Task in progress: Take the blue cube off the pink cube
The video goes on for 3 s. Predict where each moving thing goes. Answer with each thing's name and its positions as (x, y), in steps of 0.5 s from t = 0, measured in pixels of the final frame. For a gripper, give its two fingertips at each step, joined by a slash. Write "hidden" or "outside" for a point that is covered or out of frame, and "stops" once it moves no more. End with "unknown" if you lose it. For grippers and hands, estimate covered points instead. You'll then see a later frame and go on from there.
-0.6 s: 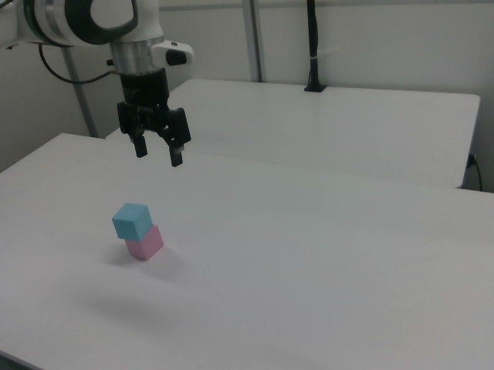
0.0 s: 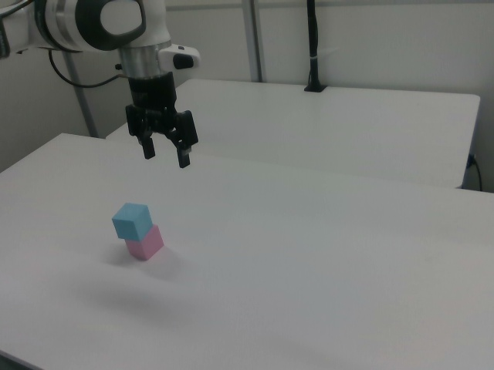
blue cube: (132, 221) (132, 221) (131, 221) (133, 218) (149, 206) (192, 213) (235, 220)
gripper: (185, 165)/(153, 158) (159, 168)/(127, 164) (142, 191)/(111, 189) (139, 224)/(117, 224) (161, 200)/(142, 199) (229, 212)/(211, 210) (245, 223)/(220, 220)

